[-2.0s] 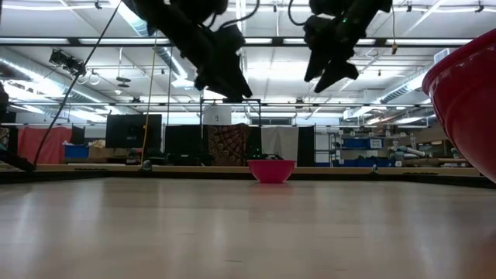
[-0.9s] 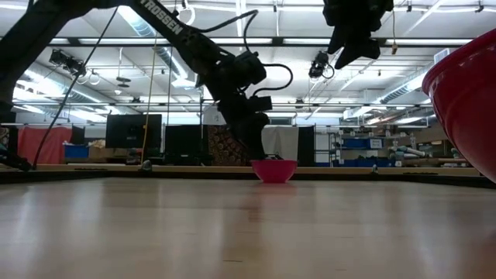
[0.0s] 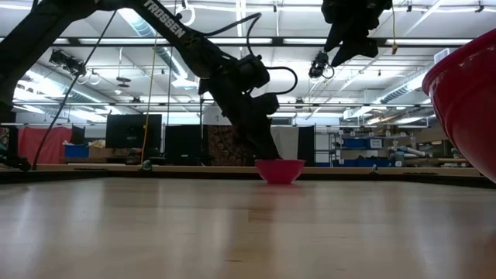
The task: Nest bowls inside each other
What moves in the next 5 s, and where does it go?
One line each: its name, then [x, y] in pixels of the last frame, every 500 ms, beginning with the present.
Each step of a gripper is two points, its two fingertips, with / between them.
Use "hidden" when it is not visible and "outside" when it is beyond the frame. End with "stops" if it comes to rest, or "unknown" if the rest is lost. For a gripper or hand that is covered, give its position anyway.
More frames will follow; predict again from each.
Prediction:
small pink bowl: [280, 170] [273, 170] [269, 170] [269, 170] [269, 170] [270, 170] [272, 170] [274, 169] [283, 142] [397, 29] hidden
robot's left gripper: [272, 160]/[277, 157] [272, 144]/[280, 139] [268, 165]/[276, 162] [281, 131]/[288, 119] [227, 145]/[234, 140] [233, 161]/[243, 156] [237, 164]/[247, 158] [240, 142]/[248, 136] [246, 89]/[257, 70] [273, 5]/outside [274, 0]/outside
robot's right gripper: [326, 51]/[333, 66] [325, 50]/[332, 65] [324, 45]/[330, 61] [322, 47]/[328, 63] [297, 97]/[308, 109] [294, 149]/[309, 156] [289, 164]/[304, 170] [293, 165]/[295, 165] [297, 135]/[299, 136] [357, 32]/[357, 35] outside

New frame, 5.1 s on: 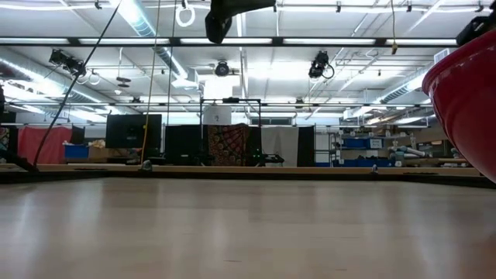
robot's left gripper: [274, 0]/outside [273, 3]/outside [268, 17]/outside [230, 16]/outside [181, 50]/[183, 31] [161, 73]/[162, 54] [150, 81]/[150, 62] [141, 78]/[141, 59] [140, 82]/[141, 63] [138, 98]/[140, 87] [138, 98]/[140, 88]
robot's right gripper: outside outside outside [411, 16]/[410, 49] [371, 31]/[372, 54] [392, 35]/[390, 57] [401, 41]/[398, 60] [396, 41]/[394, 54] [382, 73]/[380, 85] [377, 89]/[377, 96] [377, 89]/[377, 96]

